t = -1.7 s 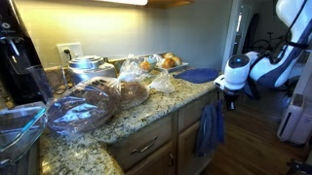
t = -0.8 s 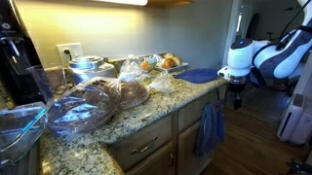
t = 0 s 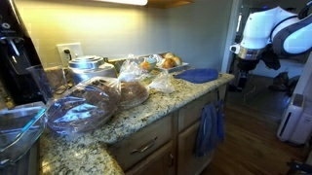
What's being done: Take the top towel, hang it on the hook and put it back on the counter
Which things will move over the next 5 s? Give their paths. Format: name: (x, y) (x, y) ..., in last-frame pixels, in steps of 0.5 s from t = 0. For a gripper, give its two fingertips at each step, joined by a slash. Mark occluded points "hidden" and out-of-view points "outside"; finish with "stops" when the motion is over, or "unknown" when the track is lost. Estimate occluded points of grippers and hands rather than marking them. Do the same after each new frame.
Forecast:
gripper: (239, 81)/(238, 91) (243, 72)/(240, 81) (243, 74)/(240, 83) (240, 83)/(237, 92) (239, 91)/(237, 101) (241, 96)/(239, 106) (240, 94)/(238, 104) (238, 94)/(237, 103) (238, 96)/(236, 105) (237, 98)/(234, 105) (236, 99)/(234, 107)

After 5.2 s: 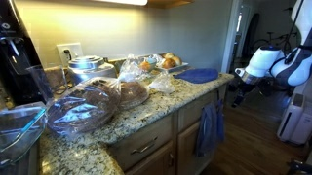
gripper: (235, 99)/(233, 106) (234, 99)/(231, 106) (230, 103)/(227, 109) (229, 104)/(225, 110) (226, 104)/(223, 110) (225, 107)/(222, 113) (224, 105)/(220, 111) (223, 107)/(220, 113) (220, 110)/(218, 113) (220, 112)/(219, 113) (221, 112)/(221, 113)

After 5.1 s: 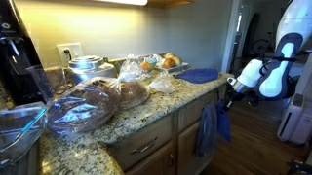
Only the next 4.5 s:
blue towel: (222, 122) (225, 119) (229, 115) (234, 109) (234, 98) (231, 87) (223, 76) (217, 72) (211, 73) (209, 76)
gripper: (222, 112)/(221, 113) (225, 108)/(224, 109) (229, 104)/(228, 105) (233, 98)/(233, 99) (234, 85)/(234, 87) (230, 76)/(230, 77) (221, 64)/(221, 66) (211, 57)/(211, 58) (202, 60)/(202, 61) (200, 55)/(200, 61)

